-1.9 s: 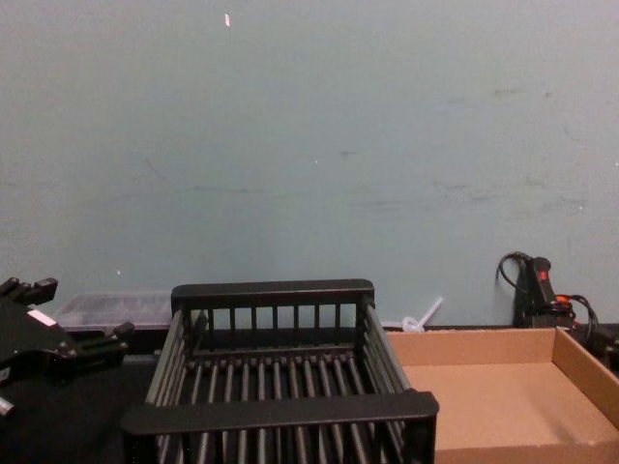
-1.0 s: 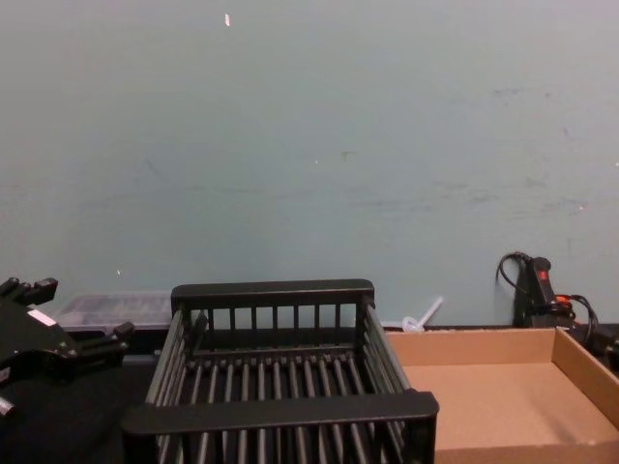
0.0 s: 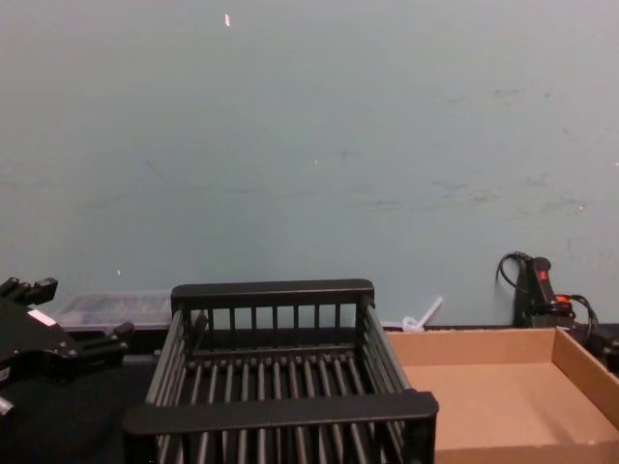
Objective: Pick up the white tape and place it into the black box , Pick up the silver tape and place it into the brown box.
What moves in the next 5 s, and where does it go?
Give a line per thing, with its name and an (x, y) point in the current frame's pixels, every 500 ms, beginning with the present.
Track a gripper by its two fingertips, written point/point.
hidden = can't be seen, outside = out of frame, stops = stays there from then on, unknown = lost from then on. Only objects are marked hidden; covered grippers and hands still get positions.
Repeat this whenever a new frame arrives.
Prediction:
robot's right gripper: (597, 329)/outside (580, 340)/outside (580, 370)/outside (594, 454)/outside outside outside outside outside outside outside outside

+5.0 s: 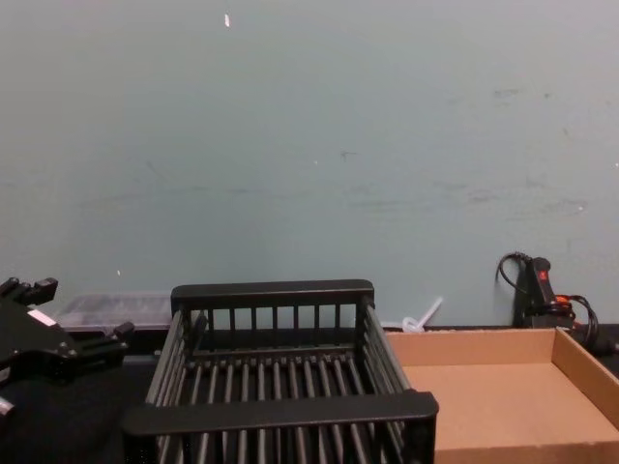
silver tape roll: hidden (586, 452) (549, 391) (513, 331) (504, 356) (495, 380) (489, 395) stops
robot's right gripper: outside (589, 418)/(597, 411) (565, 323)/(574, 318) (520, 299)/(528, 295) (493, 323)/(501, 320) (492, 326)/(500, 323) (479, 329)/(506, 318) (468, 334)/(518, 314) (467, 334)/(519, 314) (483, 327)/(532, 303) (503, 352)/(548, 319)

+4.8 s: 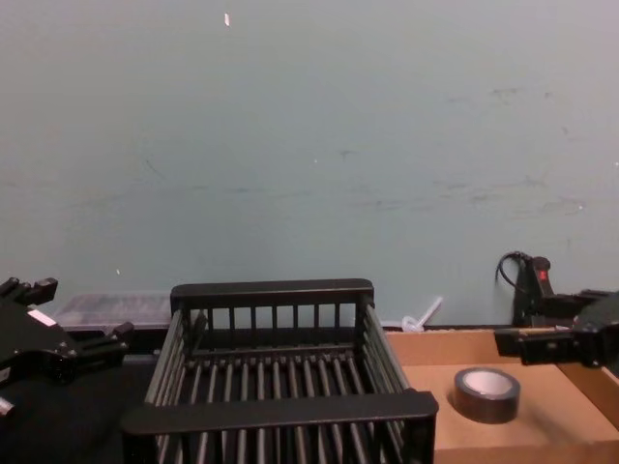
robot's right gripper: (498, 334)/(544, 305) (504, 415)/(545, 369) outside/(511, 442) outside outside outside outside outside outside outside outside

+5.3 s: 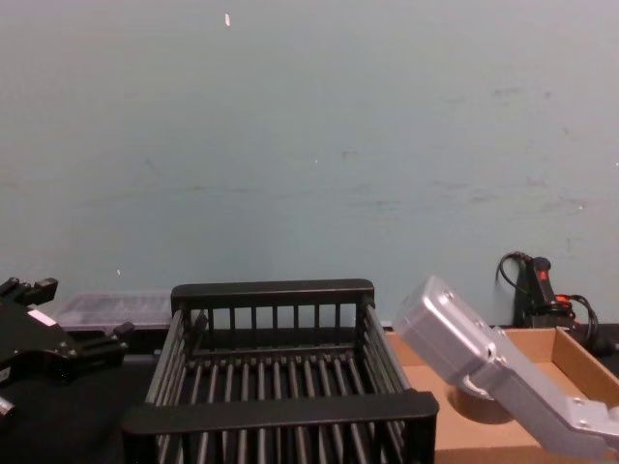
white tape roll: hidden hidden hidden hidden (341, 365) (329, 316) (313, 298) (302, 322) (299, 364) (299, 385) (300, 401)
robot's right gripper: outside outside outside (316, 455)/(320, 446) (349, 340)/(354, 334) (345, 272)/(350, 269) (331, 259)/(337, 256) (321, 281)/(327, 278) (318, 283)/(325, 280) (304, 288)/(332, 275) (292, 294)/(344, 269)

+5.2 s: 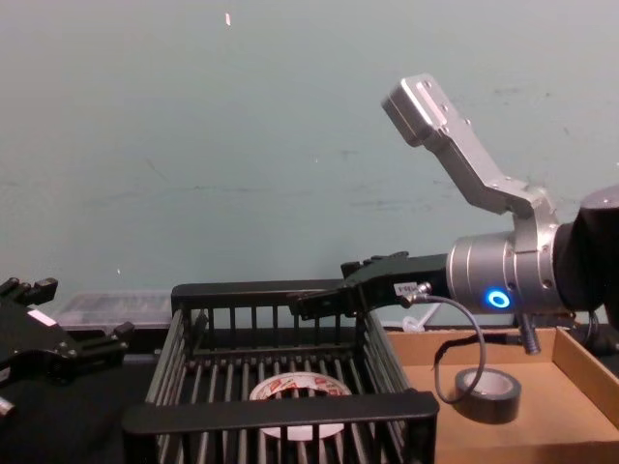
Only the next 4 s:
robot's right gripper: (292, 294)/(344, 269) (295, 286)/(347, 262) (335, 253)/(389, 233) (413, 242)/(470, 226) (490, 280)/(548, 263) (511, 326)/(571, 309) (516, 341)/(576, 323) stops

